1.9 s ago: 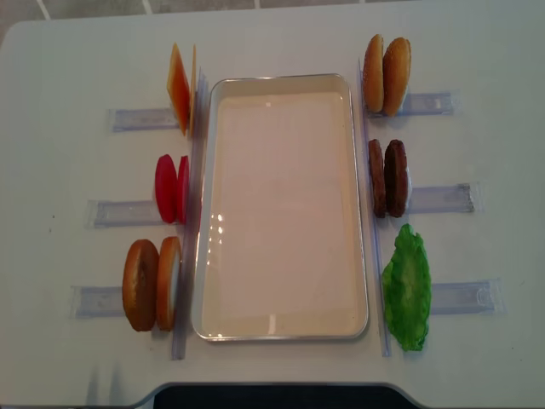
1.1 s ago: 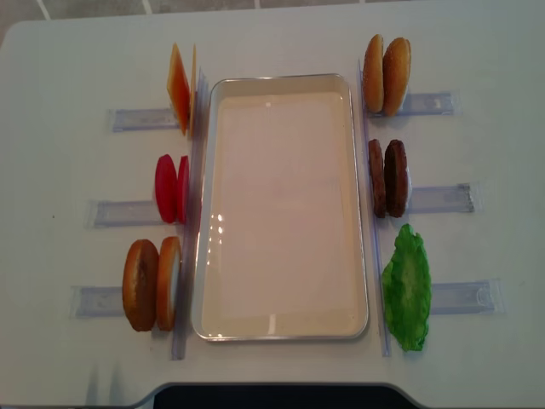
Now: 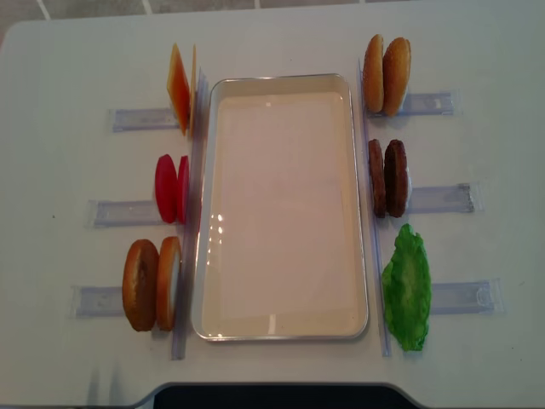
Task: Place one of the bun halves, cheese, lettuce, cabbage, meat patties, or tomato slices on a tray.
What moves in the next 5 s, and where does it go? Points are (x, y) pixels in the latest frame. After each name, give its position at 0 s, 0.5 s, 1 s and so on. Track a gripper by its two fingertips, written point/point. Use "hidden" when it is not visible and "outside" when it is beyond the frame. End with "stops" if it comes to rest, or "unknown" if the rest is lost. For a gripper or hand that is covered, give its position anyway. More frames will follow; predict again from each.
robot's left gripper: outside outside outside outside outside/(29, 208) (11, 214)/(53, 205) (110, 219)/(154, 215) (145, 235)/(189, 231) (140, 245)/(185, 240) (139, 269)/(182, 265) (147, 274)/(188, 270)

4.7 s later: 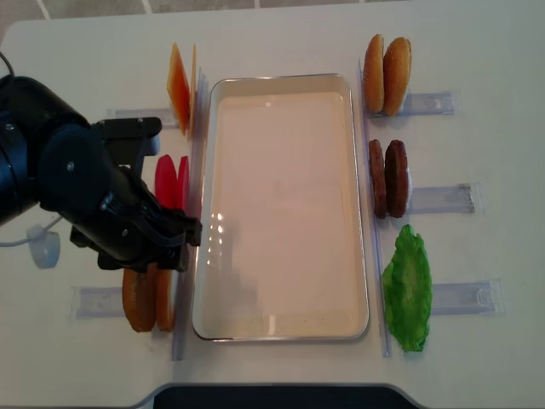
bun half with white cut face: (169, 284) (169, 284) (169, 284) (170, 275) (172, 266) (189, 239) (211, 207) (238, 192) (288, 199) (296, 210) (287, 221)
robot's left gripper: (143, 268)/(185, 264) (149, 279)/(190, 276) (152, 282)/(189, 280) (158, 285)/(171, 285) (158, 278)/(170, 278) (156, 237)/(169, 236) (182, 216)/(195, 214) (242, 185)/(254, 182) (302, 188)/(313, 184) (317, 190)/(327, 186) (296, 216)/(304, 211)

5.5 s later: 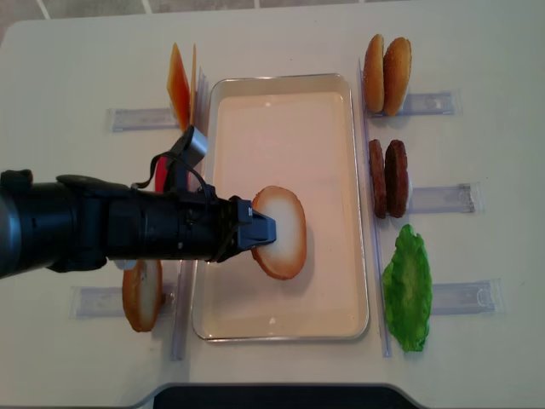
bun half with white cut face: (278, 233) (280, 238) (276, 235) (277, 239) (277, 243) (277, 247) (275, 251) (273, 255) stops
robot's left gripper: (281, 231)/(289, 227) (283, 238)/(291, 233) (278, 235)/(286, 232) (279, 244)/(287, 241) (282, 244)/(290, 241) (273, 249)/(301, 235) (265, 248)/(298, 228) (245, 249)/(280, 229) (206, 231)/(246, 216) (149, 244)/(195, 239) (87, 244)/(138, 245)

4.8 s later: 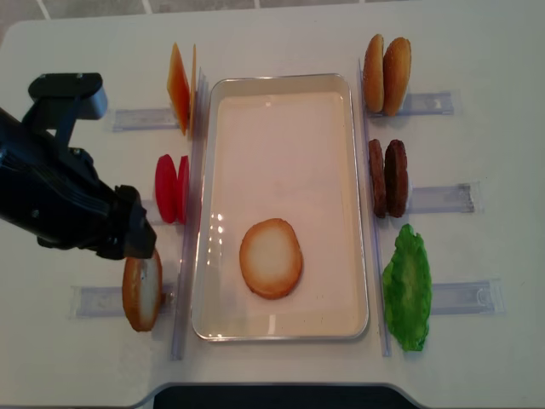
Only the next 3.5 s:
robot's left gripper: (112, 246)/(161, 245) (68, 244)/(121, 245) outside/(51, 232) outside/(27, 231) outside/(1, 267) outside outside/(16, 324) outside/(13, 316)

